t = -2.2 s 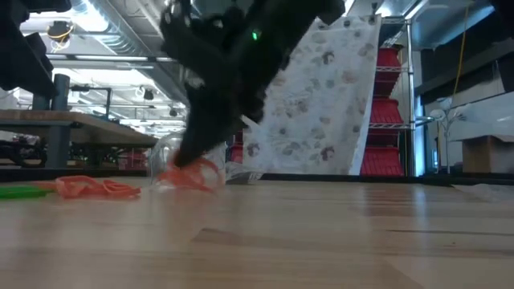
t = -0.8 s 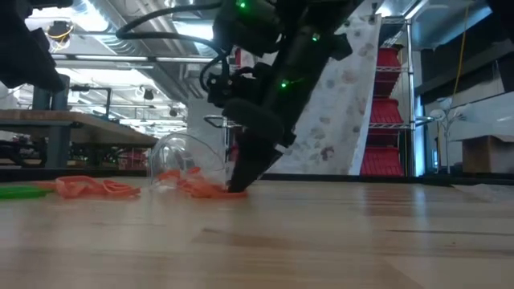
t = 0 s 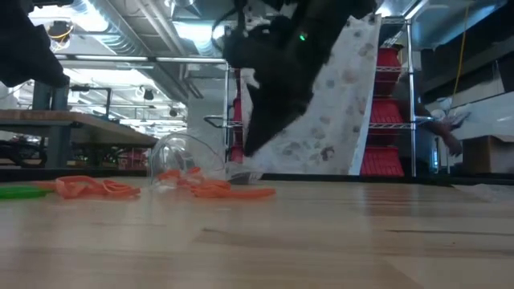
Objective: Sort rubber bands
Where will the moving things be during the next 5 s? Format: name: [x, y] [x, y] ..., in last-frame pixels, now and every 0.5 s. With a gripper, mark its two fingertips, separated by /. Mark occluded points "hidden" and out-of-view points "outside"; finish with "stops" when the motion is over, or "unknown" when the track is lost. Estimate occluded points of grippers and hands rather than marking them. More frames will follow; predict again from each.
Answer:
clear plastic zip bag: [187, 162] [187, 162] [187, 162] [187, 162] [187, 162] [186, 162] [184, 161] [181, 161] [180, 161] [177, 161] [171, 161]
orange rubber band: [243, 193] [243, 193] [260, 192] [254, 164] [224, 122] [206, 135] [200, 153] [194, 158] [191, 159] [192, 154] [186, 157]
orange rubber band: [211, 189] [211, 189] [224, 188] [238, 189] [247, 191] stops
orange rubber band: [209, 188] [209, 188] [222, 188] [233, 188] [239, 189] stops
orange rubber band: [180, 178] [180, 178] [180, 178] [180, 178] [180, 178] [179, 178] [178, 178] [176, 178] [175, 178] [171, 178] [166, 178]
robot's left gripper: [64, 84]/[59, 74] [65, 82]/[59, 72] [75, 82]/[71, 73] [75, 83]/[70, 73] [78, 83]/[74, 74] [79, 83]/[74, 73] [108, 81]/[107, 73] [147, 105]/[150, 102] [160, 125]/[163, 122] [170, 112]/[173, 108] [158, 108]/[160, 104]
robot's right gripper: [245, 153]/[245, 153] [248, 187]/[252, 183] [255, 203]/[256, 203] [291, 159]/[291, 159] [231, 118]/[231, 118] [212, 139]/[212, 139] [208, 141]/[208, 141] [204, 149]/[204, 149] [202, 145]/[202, 145] [200, 132]/[200, 132] [188, 153]/[188, 153]

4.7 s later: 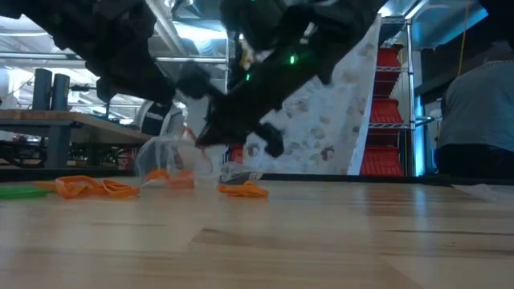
clear plastic zip bag: [176, 161] [167, 161] [162, 161] [168, 159] [159, 159] [162, 160] stops
orange rubber band: [193, 153] [182, 160] [173, 166] [173, 159] [173, 155] [164, 179] [161, 186] [161, 186] [161, 186] [161, 186] [171, 181]
orange rubber band: [169, 178] [164, 178] [160, 177] [163, 173] [154, 176] stops
robot's left gripper: [171, 101]/[173, 97] [149, 117]/[151, 114] [139, 138]/[142, 136] [156, 127]/[159, 123] [158, 125]/[159, 119] [156, 119]/[157, 114] [142, 93]/[141, 89] [144, 97]/[145, 93] [142, 101]/[143, 90] [136, 108]/[136, 97] [138, 107]/[138, 96]
robot's right gripper: [199, 143]/[199, 143] [182, 150]/[182, 150] [183, 154]/[183, 154] [188, 142]/[188, 142] [185, 136]/[185, 137] [174, 129]/[195, 144] [179, 116]/[201, 130] [179, 109]/[199, 123] [179, 117]/[196, 124] [170, 163]/[186, 163] [163, 195]/[178, 191]

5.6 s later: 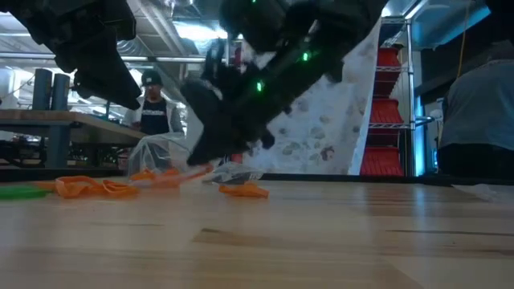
clear plastic zip bag: [165, 160] [166, 159] [166, 159] [162, 158] [163, 158] [161, 158] [158, 159] [158, 159] [158, 160] [156, 160] [151, 156]
orange rubber band: [183, 176] [184, 167] [185, 159] [182, 156] [175, 156] [172, 160] [169, 175] [169, 175] [168, 175] [165, 173] [159, 169]
robot's left gripper: [139, 107]/[139, 96] [139, 107]/[140, 96] [149, 105]/[155, 96] [147, 126]/[155, 121] [164, 130]/[170, 120] [170, 124]/[175, 112] [156, 116]/[159, 102] [147, 124]/[148, 114] [171, 126]/[176, 131] [169, 150]/[177, 156] [165, 151]/[165, 151]
robot's right gripper: [191, 167]/[191, 167] [186, 142]/[186, 142] [177, 144]/[177, 144] [180, 147]/[180, 147] [171, 141]/[171, 141] [168, 140]/[177, 140] [205, 132]/[214, 134] [199, 149]/[210, 148] [208, 167]/[221, 162] [211, 168]/[224, 163] [204, 165]/[217, 161]

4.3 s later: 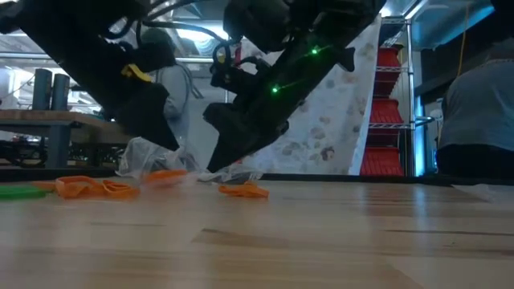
clear plastic zip bag: [157, 161] [153, 158] [149, 138] [137, 91] [142, 83] [150, 78] [164, 83] [173, 77] [172, 77] [166, 89] [160, 125]
orange rubber band: [168, 175] [162, 171] [155, 150] [143, 101] [155, 98] [167, 100] [178, 88] [179, 68] [177, 76] [176, 102] [174, 144]
orange rubber band: [163, 177] [157, 172] [143, 151] [126, 107] [135, 103] [146, 101] [157, 98] [163, 89] [164, 94] [163, 111] [161, 149]
robot's left gripper: [170, 141]/[178, 147] [164, 155]/[167, 158] [162, 108]/[162, 108] [147, 50]/[147, 50] [156, 37]/[156, 37] [162, 30]/[162, 30] [156, 45]/[156, 45] [164, 34]/[164, 34] [164, 54]/[164, 54] [163, 53]/[163, 53] [145, 98]/[145, 98]
robot's right gripper: [212, 168]/[224, 163] [210, 167]/[222, 162] [195, 129]/[208, 130] [174, 14]/[180, 19] [182, 66]/[185, 57] [198, 86]/[198, 83] [193, 60]/[193, 60] outside [200, 49]/[200, 49] [187, 66]/[187, 66] [186, 133]/[189, 132]

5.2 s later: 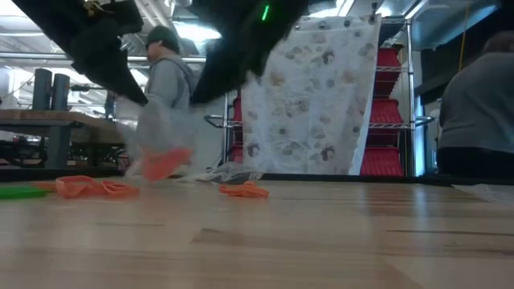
clear plastic zip bag: [157, 140] [142, 142] [142, 141] [144, 139] [151, 132] [161, 124] [163, 123] [160, 124] [147, 133] [149, 133] [158, 131]
orange rubber band: [173, 161] [148, 167] [149, 166] [152, 164] [160, 157] [172, 147] [174, 147] [168, 153] [158, 163] [160, 161] [166, 155]
orange rubber band: [247, 191] [247, 191] [247, 191] [245, 171] [224, 117] [179, 58] [173, 89] [160, 151] [150, 160] [152, 159] [159, 155]
orange rubber band: [239, 189] [239, 189] [239, 189] [239, 189] [239, 189] [239, 189] [239, 189] [239, 189] [239, 189] [233, 171] [212, 81]
orange rubber band: [161, 165] [139, 167] [140, 167] [142, 166] [149, 160] [161, 151] [162, 151] [156, 154] [146, 162] [148, 161] [155, 159]
robot's left gripper: [147, 103]/[147, 103] [145, 104]/[145, 104] [147, 102]/[147, 102] [151, 99]/[151, 99] [151, 98]/[151, 98] [165, 81]/[165, 81] [165, 81]/[165, 81] [165, 82]/[165, 82] [154, 95]/[154, 95] [156, 93]/[156, 93] [159, 90]/[159, 90]
robot's right gripper: [193, 110]/[200, 110] [236, 135]/[240, 134] [242, 176]/[250, 174] [248, 194]/[249, 193] [203, 82]/[203, 82] [167, 30]/[167, 30] [166, 72]/[167, 72] [200, 79]/[209, 81] [236, 157]/[241, 154] [236, 200]/[239, 197] [201, 77]/[201, 78]

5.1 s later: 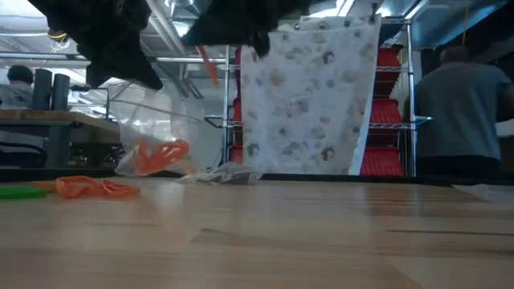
clear plastic zip bag: [160, 130] [161, 126] [161, 127] [146, 131] [133, 115] [133, 116] [133, 116] [139, 116] [145, 115] [152, 114] [148, 127]
orange rubber band: [167, 154] [169, 151] [169, 152] [153, 157] [141, 140] [140, 141] [141, 140] [148, 140] [156, 140] [163, 140] [159, 151]
orange rubber band: [160, 154] [162, 150] [163, 151] [146, 156] [134, 139] [134, 139] [135, 138] [142, 139] [149, 139] [156, 140] [151, 150]
orange rubber band: [207, 63] [186, 91] [163, 151] [147, 156] [134, 140] [134, 140] [135, 140] [142, 140] [149, 140] [156, 140] [151, 151]
orange rubber band: [117, 189] [117, 189] [117, 189] [117, 189] [117, 189] [122, 187] [149, 175] [146, 143] [143, 111] [141, 79] [144, 127]
orange rubber band: [156, 158] [157, 153] [157, 154] [141, 159] [130, 141] [130, 142] [131, 140] [137, 141] [144, 142] [150, 143] [146, 153]
robot's left gripper: [161, 88]/[161, 88] [164, 84]/[164, 84] [163, 85]/[163, 85] [151, 90]/[151, 90] [141, 74]/[141, 74] [141, 75]/[141, 75] [141, 75]/[141, 75] [141, 75]/[141, 75] [157, 73]/[157, 73] [157, 72]/[157, 72] [151, 88]/[151, 88]
robot's right gripper: [186, 48]/[186, 49] [168, 76]/[169, 77] [162, 58]/[175, 70] [166, 25]/[176, 48] [134, 138]/[150, 146] [123, 177]/[143, 181] [147, 196]/[150, 196] [152, 93]/[152, 93] [163, 40]/[164, 40] [167, 66]/[180, 75] [170, 52]/[184, 65]

